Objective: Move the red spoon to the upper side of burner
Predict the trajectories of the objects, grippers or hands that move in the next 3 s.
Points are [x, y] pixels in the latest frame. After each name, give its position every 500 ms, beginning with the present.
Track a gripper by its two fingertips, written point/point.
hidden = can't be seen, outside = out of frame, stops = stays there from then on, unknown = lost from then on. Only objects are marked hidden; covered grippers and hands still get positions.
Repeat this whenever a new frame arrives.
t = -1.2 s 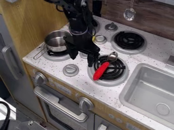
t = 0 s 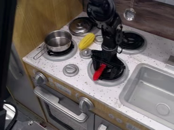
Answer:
red-handled spoon: [105, 66] [106, 66] [107, 66] [106, 63] [93, 51] [88, 56] [88, 59]
black robot gripper: [96, 70]/[112, 78] [97, 70]/[111, 77] [99, 70]/[110, 75] [97, 68]/[106, 72] [84, 56]/[92, 59] [80, 60]/[88, 64] [74, 63]/[88, 68]

